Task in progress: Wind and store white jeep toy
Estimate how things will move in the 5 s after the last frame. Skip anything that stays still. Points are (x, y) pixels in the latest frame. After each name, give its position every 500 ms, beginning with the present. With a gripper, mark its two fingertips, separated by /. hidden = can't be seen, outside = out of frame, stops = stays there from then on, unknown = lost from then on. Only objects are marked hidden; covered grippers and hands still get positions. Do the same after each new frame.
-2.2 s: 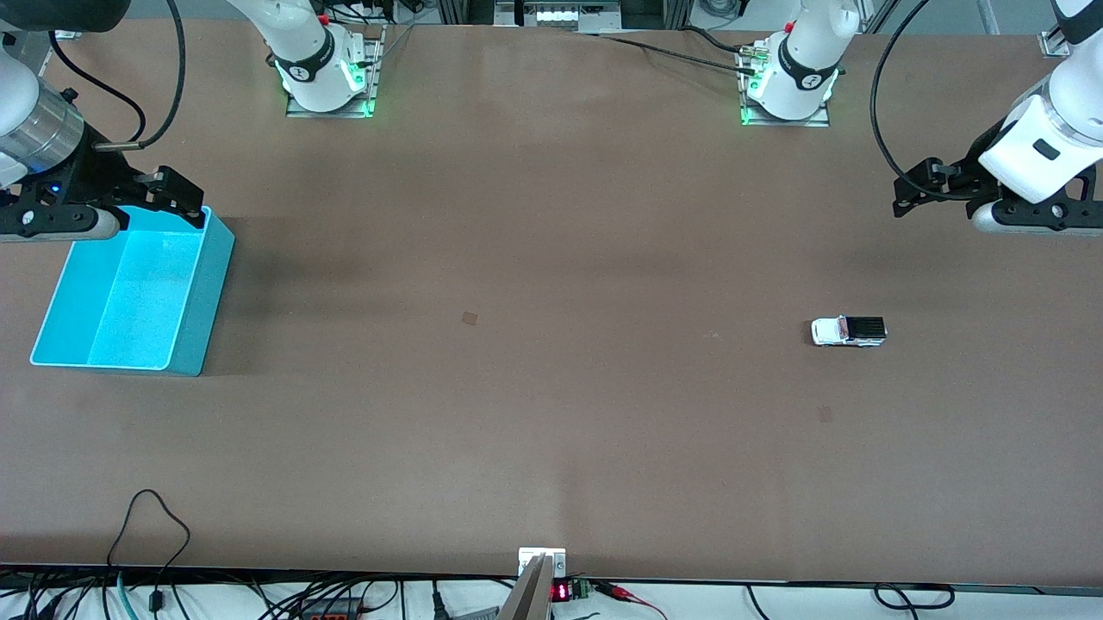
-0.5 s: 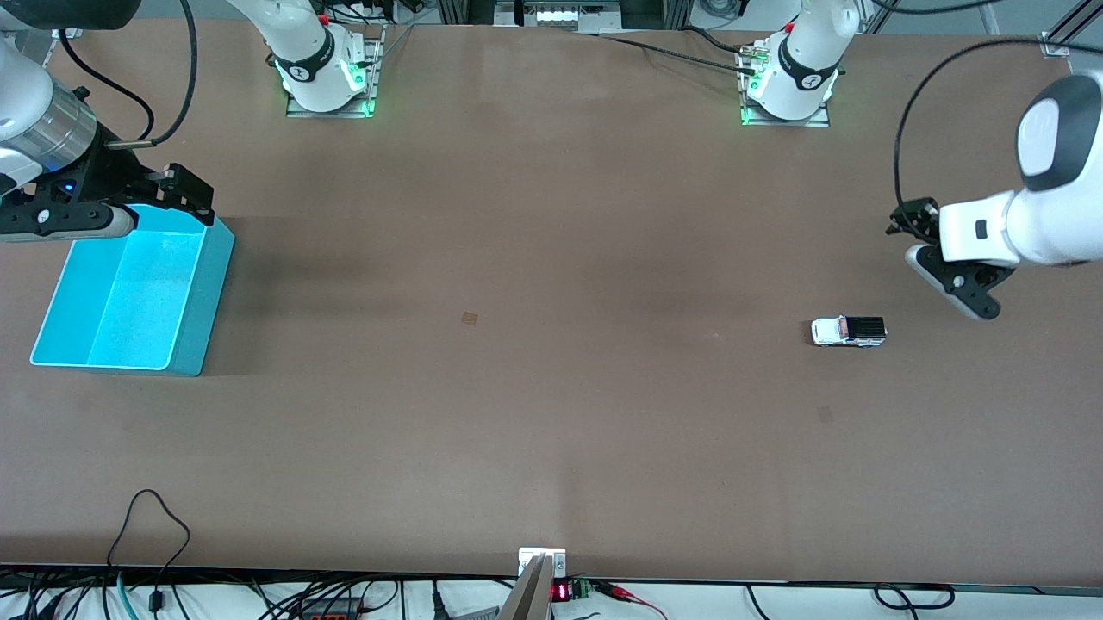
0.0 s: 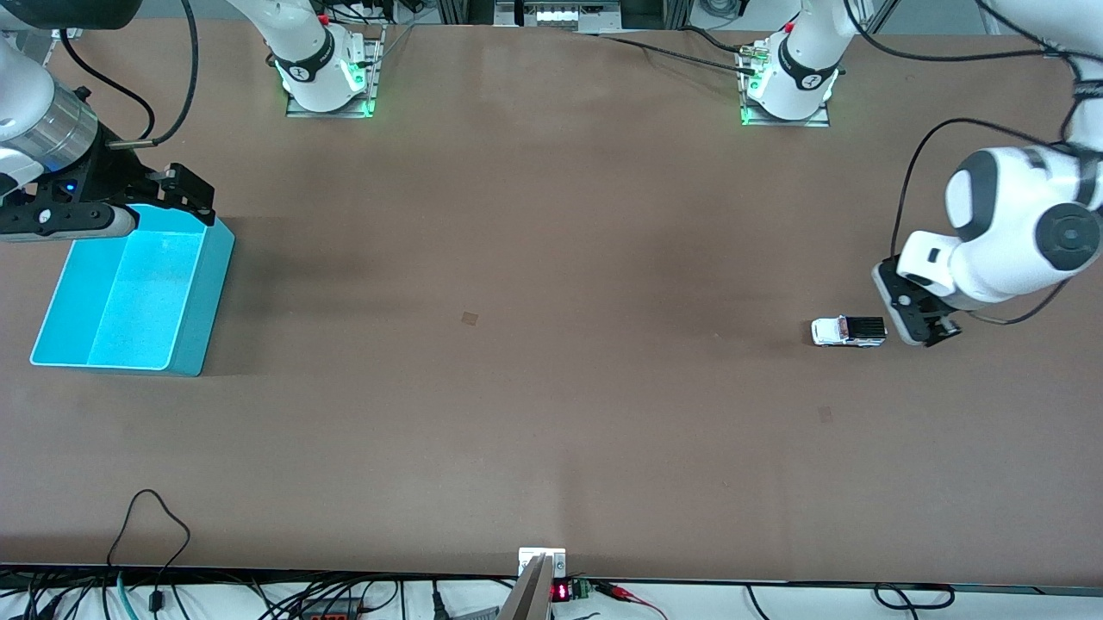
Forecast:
white toy jeep: (850, 331) (850, 331) (850, 331) (850, 331) (850, 331) (893, 332) (934, 332) (939, 332) (920, 330) (842, 325) (753, 319)
robot's left gripper: (885, 283)/(909, 329) (866, 305)/(879, 349) (854, 311)/(862, 345) (853, 319)/(858, 341) (854, 319)/(859, 341) (900, 320)/(904, 342) (950, 320)/(956, 342) (951, 319)/(957, 344) (958, 316)/(965, 362) (943, 299)/(953, 350) (904, 279)/(925, 327)

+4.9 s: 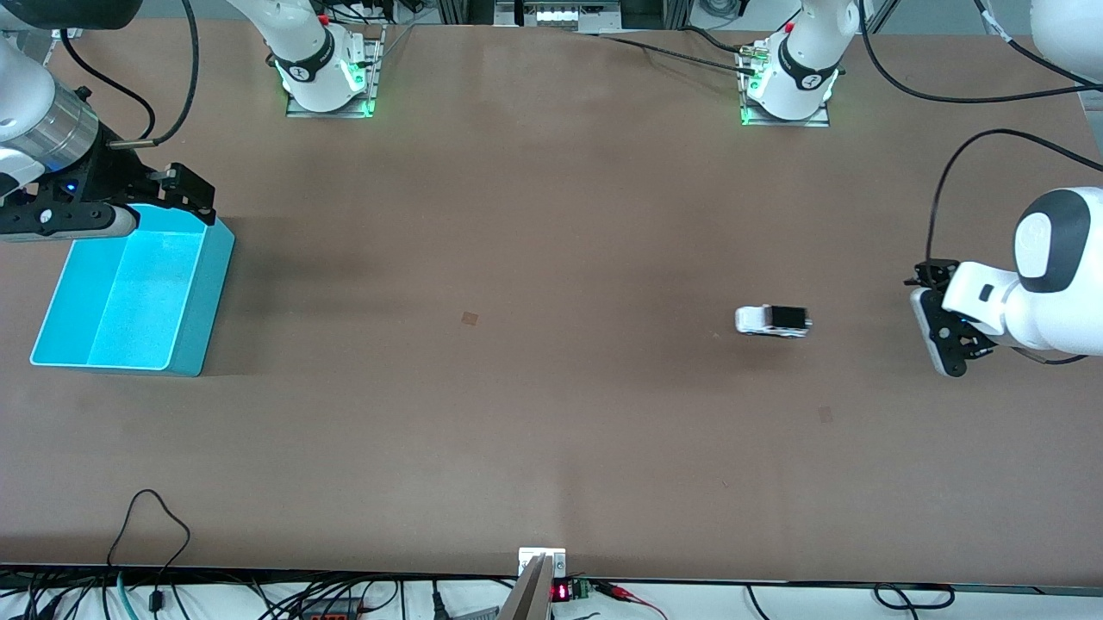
white toy jeep: (774, 320) (671, 314) (567, 305) (480, 298) (392, 291) (373, 291) (370, 291) (370, 291) (370, 291) (370, 291) (312, 295)
robot's left gripper: (911, 283)/(929, 333) (868, 260)/(911, 302) (880, 246)/(949, 262) (931, 216)/(1003, 222) (935, 206)/(1008, 212) (916, 238)/(984, 255) (927, 241)/(999, 259) (926, 237)/(999, 255) stops
robot's right gripper: (141, 222)/(210, 219) (140, 222)/(209, 219) (140, 222)/(209, 219) (144, 228)/(211, 225) (147, 234)/(212, 220) (192, 254)/(238, 213) (274, 293)/(295, 244) (342, 302)/(353, 257) (364, 312)/(373, 271) (370, 307)/(375, 278) (344, 311)/(351, 288)

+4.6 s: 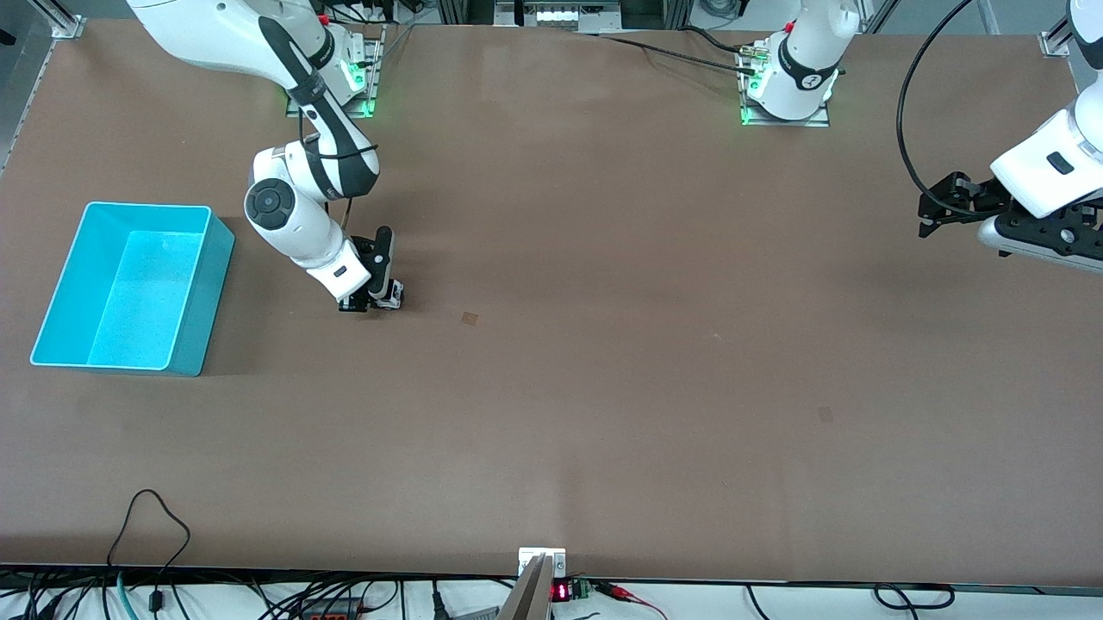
white toy jeep: (370, 291) (295, 297) (219, 302) (175, 290) (141, 275) (143, 267) (157, 269) stops
robot's right gripper: (371, 304)/(375, 282) (325, 315)/(333, 292) (211, 316)/(230, 294) (144, 298)/(170, 286) (125, 282)/(152, 278) (126, 273)/(150, 272) (144, 273)/(167, 273) (126, 273)/(168, 270) (78, 274)/(133, 263) (75, 274)/(137, 262) (108, 255)/(172, 249)

